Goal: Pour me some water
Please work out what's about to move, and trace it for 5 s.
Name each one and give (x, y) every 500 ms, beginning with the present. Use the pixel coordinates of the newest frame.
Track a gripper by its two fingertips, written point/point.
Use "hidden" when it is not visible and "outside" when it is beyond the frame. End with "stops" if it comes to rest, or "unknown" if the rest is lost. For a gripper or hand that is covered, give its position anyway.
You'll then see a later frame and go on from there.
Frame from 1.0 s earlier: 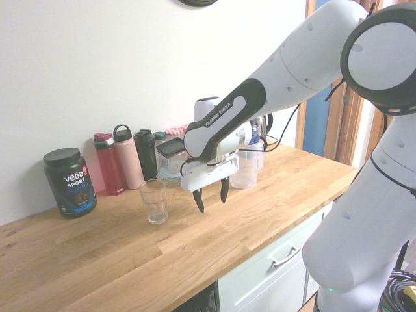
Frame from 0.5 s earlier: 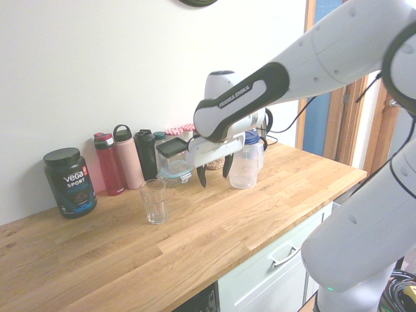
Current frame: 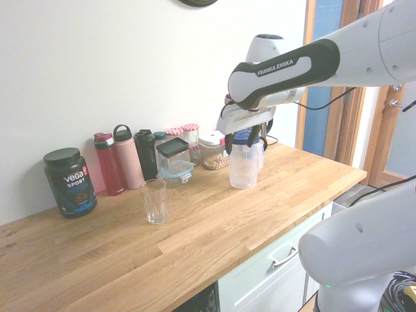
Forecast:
clear pitcher with blue lid: (244, 159) (244, 159) (244, 159) (244, 159) (244, 158) (244, 157) (238, 148) (210, 147) (187, 158) (185, 168) (188, 172)
robot gripper: (229, 155)/(249, 147) (256, 153)/(275, 146) (253, 152)/(270, 146) (249, 154)/(265, 149) (250, 154)/(261, 150) (252, 152)/(258, 150) (249, 142)/(252, 140) (224, 138)/(227, 136) (200, 142)/(202, 140) (193, 149)/(195, 147) (191, 153)/(193, 151)

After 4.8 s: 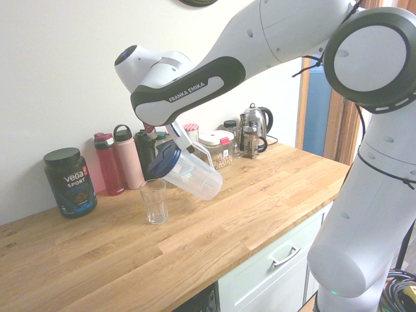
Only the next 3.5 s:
clear pitcher with blue lid: (187, 172) (189, 172) (186, 172) (193, 148) (214, 147) (234, 151) (240, 153) (244, 154)
robot gripper: (191, 153)/(193, 151) (191, 154)/(193, 152) (188, 155)/(190, 153) (205, 130)/(207, 128) (227, 133)/(230, 131) (246, 143)/(250, 141) (250, 149)/(253, 147) (252, 152)/(255, 150)

